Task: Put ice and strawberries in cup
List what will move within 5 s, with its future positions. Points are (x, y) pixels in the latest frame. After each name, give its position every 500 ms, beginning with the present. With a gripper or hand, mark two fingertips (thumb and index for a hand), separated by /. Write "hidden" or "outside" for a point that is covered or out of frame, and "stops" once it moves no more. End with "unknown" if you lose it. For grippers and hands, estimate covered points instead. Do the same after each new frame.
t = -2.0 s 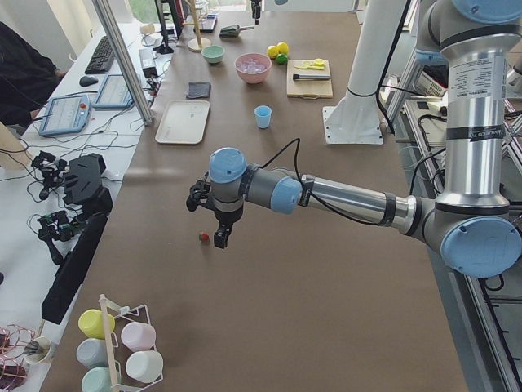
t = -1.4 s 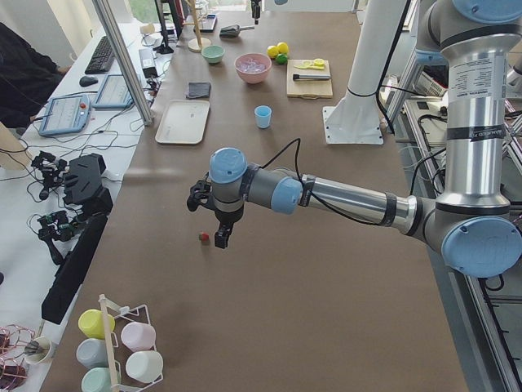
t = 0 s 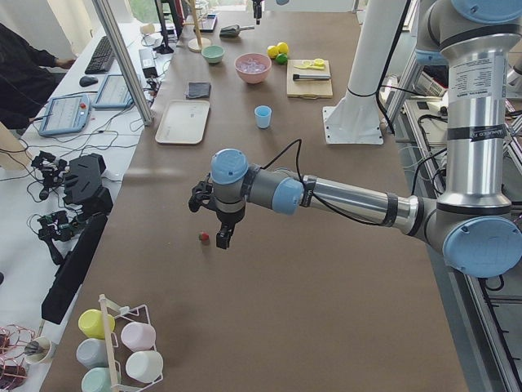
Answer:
hand on the left: outside outside (34, 75)/(37, 79) (35, 78)/(38, 82) (36, 81)/(39, 84) (38, 84)/(41, 87) (40, 87)/(44, 90) stops
hand on the right: (69, 64)/(74, 61) (51, 52)/(55, 50) (33, 42)/(38, 40) (31, 49)/(36, 47) (28, 57)/(35, 55) (28, 59)/(34, 57) (32, 50)/(37, 48) (34, 45)/(38, 44) stops
robot's left gripper: (226, 246)/(237, 221) (228, 247)/(238, 223) (227, 248)/(238, 223) (227, 247)/(238, 223) (227, 248)/(238, 223) (227, 247)/(238, 222) (227, 244)/(237, 220) (222, 234)/(233, 209) (221, 231)/(232, 207) stops
robot's right gripper: (259, 25)/(257, 19) (257, 25)/(257, 19) (253, 28)/(255, 24) (249, 44)/(249, 38) (247, 46)/(252, 42) (245, 47)/(254, 44) (241, 47)/(254, 47) (240, 48)/(253, 50) (240, 48)/(252, 52) (245, 56)/(257, 59) (251, 57)/(262, 60)

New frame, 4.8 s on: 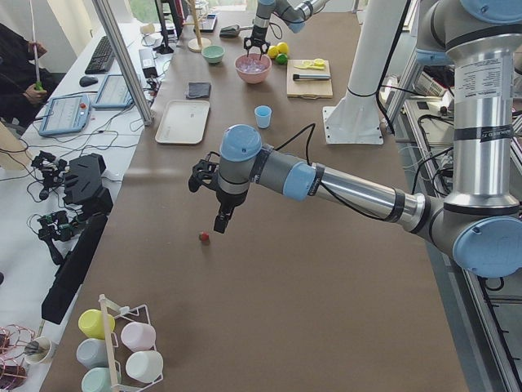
clear ice cube: (250, 62) (250, 62) (250, 62) (250, 62) (250, 62) (250, 62) (250, 62) (249, 60) (250, 61) (259, 78) (267, 92)
robot's left gripper: (221, 230)/(232, 205) (220, 229)/(231, 204) (220, 229)/(231, 204) (220, 229)/(231, 204) (220, 228)/(231, 203) (220, 228)/(231, 203) (220, 228)/(231, 203) (221, 229)/(231, 204) (223, 230)/(233, 205) (230, 236)/(239, 210) (235, 241)/(243, 215)
robot's right gripper: (248, 57)/(260, 60) (251, 57)/(262, 60) (249, 57)/(261, 60) (246, 57)/(258, 60) (246, 57)/(257, 61) (246, 58)/(256, 61) (248, 60)/(254, 61) (248, 57)/(252, 58) (248, 59)/(252, 60) (255, 80)/(259, 80) (264, 93)/(268, 93)

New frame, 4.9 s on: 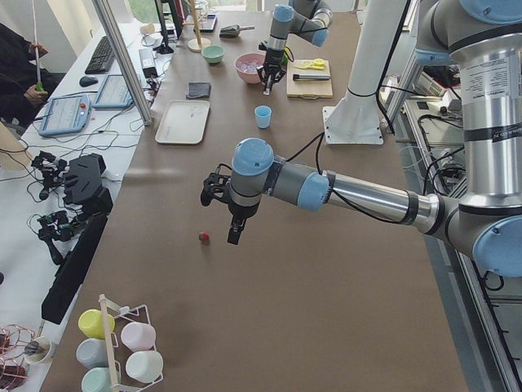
robot's left gripper: (234, 240)/(243, 215) (236, 243)/(245, 217) (236, 243)/(245, 217) (236, 243)/(244, 217) (236, 243)/(244, 217) (236, 244)/(245, 218) (236, 245)/(244, 219) (242, 255)/(248, 227) stops
robot's right gripper: (264, 91)/(268, 91) (262, 99)/(267, 100) (262, 105)/(267, 105) (260, 105)/(270, 105) (249, 89)/(256, 87) (242, 74)/(244, 69) (240, 64)/(239, 58) (245, 67)/(240, 59) (247, 70)/(241, 63) stops

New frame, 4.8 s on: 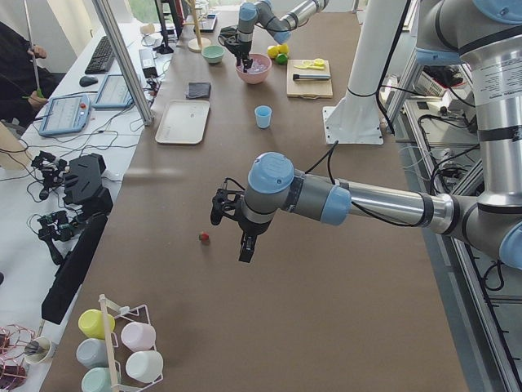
robot's right gripper: (244, 72)/(239, 67) (242, 70)/(240, 67) (240, 66)/(240, 66) (242, 63)/(242, 63) (251, 65)/(247, 59) (255, 67)/(252, 61) (257, 69)/(254, 61) stops

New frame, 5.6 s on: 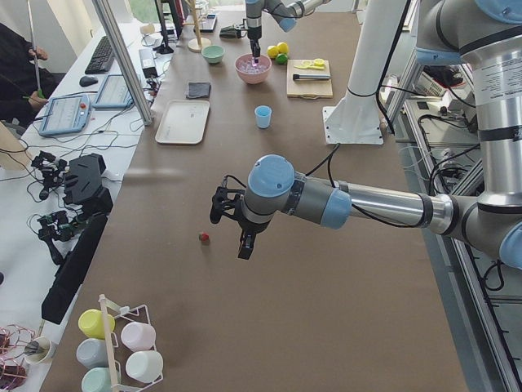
clear ice cube: (255, 63) (258, 76) (261, 89) (263, 99) hidden hidden hidden hidden hidden hidden hidden
hand on the right: (33, 52)/(38, 52) (32, 52)/(38, 52) (32, 52)/(38, 52) (32, 52)/(38, 52) (33, 53)/(39, 53) (35, 53)/(40, 54) (35, 55)/(40, 56) (35, 59)/(39, 60) (34, 62)/(39, 63) (37, 54)/(42, 55) (39, 46)/(44, 47)
robot's left gripper: (242, 253)/(248, 224) (242, 257)/(248, 227) (243, 259)/(249, 230) (244, 261)/(249, 232) (245, 263)/(249, 233) (245, 264)/(249, 234) (234, 263)/(240, 233) (212, 243)/(217, 216) (202, 235)/(207, 214) (199, 244)/(203, 225) (200, 245)/(204, 229)
robot's right gripper: (257, 64)/(255, 60) (254, 71)/(253, 68) (260, 91)/(260, 87) (267, 102)/(266, 98) (265, 108)/(264, 103) (265, 110)/(264, 102) (258, 95)/(257, 87) (245, 64)/(245, 56) (245, 50)/(244, 42) stops

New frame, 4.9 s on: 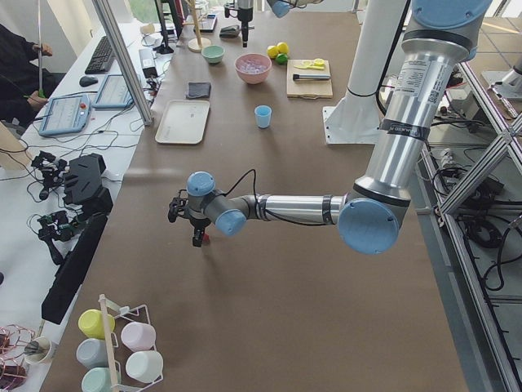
long stick with green handle: (40, 49) (42, 49) (44, 50) (47, 51) (51, 57) (55, 63) (55, 64) (52, 61) (50, 59) (53, 63) (58, 69)
hand on the right: (38, 47)/(43, 48) (41, 40)/(46, 40) (44, 32)/(48, 31) (47, 29)/(52, 27) (54, 36)/(59, 33) (60, 43)/(65, 38) (59, 46)/(65, 41) (54, 46)/(60, 42) (52, 45)/(57, 40) (56, 51)/(62, 46) (61, 57)/(67, 54)
robot's left gripper: (199, 245)/(204, 228) (201, 245)/(205, 230) (202, 243)/(205, 232) (200, 222)/(201, 214) (222, 162)/(222, 156) (253, 123)/(251, 117) (260, 110)/(259, 104) (263, 109)/(261, 104) (255, 116)/(253, 101) (217, 149)/(222, 133) (207, 223)/(217, 201)
robot's right gripper: (246, 48)/(245, 39) (245, 48)/(245, 39) (245, 48)/(245, 39) (244, 45)/(244, 37) (243, 40)/(242, 31) (242, 36)/(241, 27) (245, 34)/(243, 25) (245, 33)/(243, 24) (244, 30)/(242, 20) (242, 21)/(240, 13) (243, 14)/(240, 7)

